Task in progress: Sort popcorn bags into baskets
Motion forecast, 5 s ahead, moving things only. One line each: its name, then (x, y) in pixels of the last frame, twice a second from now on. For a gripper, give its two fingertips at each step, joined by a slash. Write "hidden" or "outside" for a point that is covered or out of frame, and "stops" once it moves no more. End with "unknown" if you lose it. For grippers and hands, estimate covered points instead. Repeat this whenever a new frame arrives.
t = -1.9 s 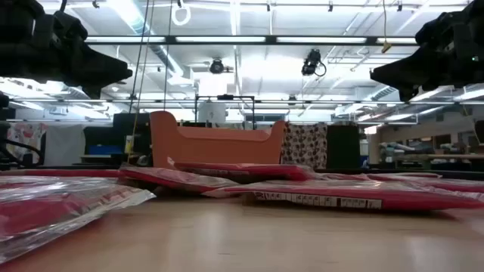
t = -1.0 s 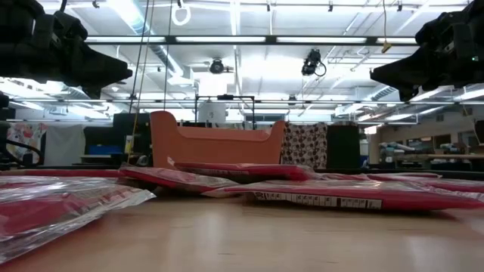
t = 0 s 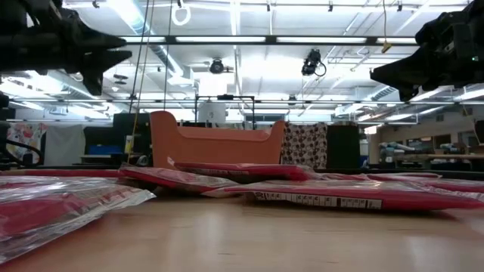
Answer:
red popcorn bag: (180, 180) (180, 180) (180, 180) (180, 180) (180, 180) (180, 180) (180, 180) (179, 178) (201, 170) (245, 149) (259, 116)
red popcorn bag: (354, 196) (354, 196) (354, 196) (354, 196) (354, 196) (354, 196) (354, 196) (353, 196) (360, 196) (377, 197) (387, 198)
red popcorn bag: (242, 173) (242, 173) (242, 173) (242, 173) (242, 173) (242, 173) (242, 173) (242, 173) (238, 178) (224, 181) (216, 184)
robot's left gripper: (130, 52)/(126, 41) outside (99, 4)/outside (99, 4)/outside (99, 4)/outside (99, 5)/outside (100, 5)/outside (100, 4)/outside (102, 6)/outside stops
robot's right gripper: (372, 73)/(369, 77) (372, 37)/(369, 45) (362, 34)/(359, 41) (331, 68)/(330, 74) (313, 99)/(311, 101) (329, 125)/(318, 123) (253, 143)/(249, 131) (222, 179)/(223, 161) (255, 184)/(253, 173) (276, 173)/(276, 173) (257, 77)/(257, 77)

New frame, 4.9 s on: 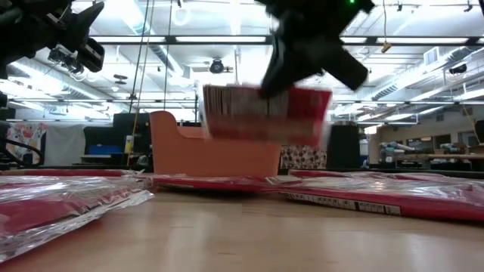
red popcorn bag: (265, 115) (239, 119) (218, 122) hidden hidden hidden hidden hidden hidden hidden hidden
red popcorn bag: (337, 178) (337, 178) (337, 178) (337, 178) (337, 178) (337, 178) (337, 178) (337, 178) (337, 175) (290, 136) (233, 112)
robot's right gripper: (261, 94)/(261, 94) (215, 74)/(215, 74) (222, 112)/(221, 108) (223, 85)/(222, 74) (242, 87)/(237, 79) (338, 133)/(332, 126) (307, 157)/(312, 151) (316, 181)/(323, 172) (336, 186)/(336, 185) (281, 125)/(281, 124) (222, 107)/(222, 106)

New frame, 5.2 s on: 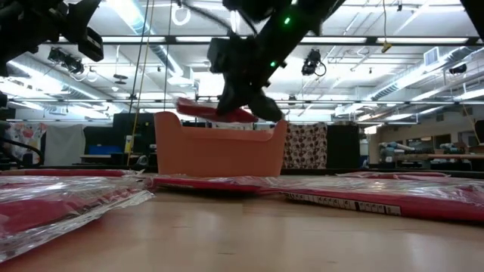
red popcorn bag: (395, 178) (395, 178) (395, 178) (395, 178) (395, 178) (395, 178) (395, 178) (396, 173) (335, 108) hidden hidden
robot's right gripper: (218, 113)/(218, 112) (229, 122)/(226, 113) (210, 108)/(211, 104) (348, 143)/(340, 132) (408, 156)/(398, 147) (409, 172)/(400, 163) (416, 183)/(405, 175) (413, 176)/(412, 175) (349, 108)/(349, 107) (268, 94)/(268, 93) (224, 131)/(223, 129)

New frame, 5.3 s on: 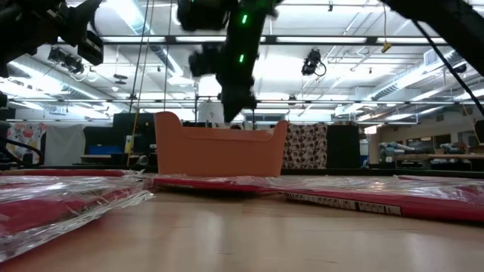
red popcorn bag: (452, 186) (452, 186) (452, 186) (452, 186) (452, 186) (429, 184) (380, 182) (354, 181) (354, 181) (353, 175) (293, 117)
robot's right gripper: (226, 123)/(226, 116) (212, 95)/(214, 91) (272, 123)/(269, 119) (395, 140)/(383, 131) outside outside (381, 149)/(370, 144) (355, 163)/(350, 155) (352, 186)/(347, 171) (357, 185)/(357, 185) (299, 105)/(298, 105)

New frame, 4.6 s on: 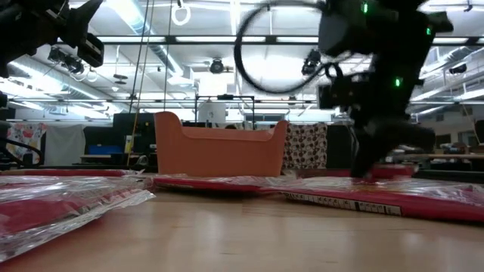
red popcorn bag: (352, 173) (278, 103) (233, 98) hidden hidden hidden hidden hidden hidden hidden hidden
red popcorn bag: (387, 198) (387, 198) (387, 198) (387, 198) (387, 198) (387, 198) (387, 198) (379, 193) (365, 184) (352, 182) (344, 181)
robot's right gripper: (354, 178)/(353, 177) (284, 91)/(283, 90) (239, 87)/(239, 87) (229, 130)/(229, 127) (227, 115)/(227, 108) (255, 121)/(256, 118) (382, 159)/(367, 158) (377, 164)/(360, 162) (361, 171)/(349, 161) (374, 168)/(361, 157) (387, 188)/(372, 177)

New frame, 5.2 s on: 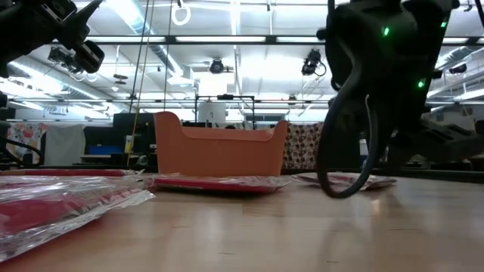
red popcorn bag: (345, 181) (343, 181) (340, 181) (327, 168) (315, 155) (277, 130) (240, 105) (215, 95) hidden hidden hidden
robot's right gripper: (390, 176)/(376, 165) (392, 183)/(376, 171) (375, 189)/(363, 180) (366, 178)/(366, 178) (339, 139)/(339, 139) (315, 104)/(315, 104) (260, 71)/(260, 70) (231, 88)/(231, 87) (222, 90)/(224, 90) (204, 124)/(208, 120) (242, 175)/(243, 167)

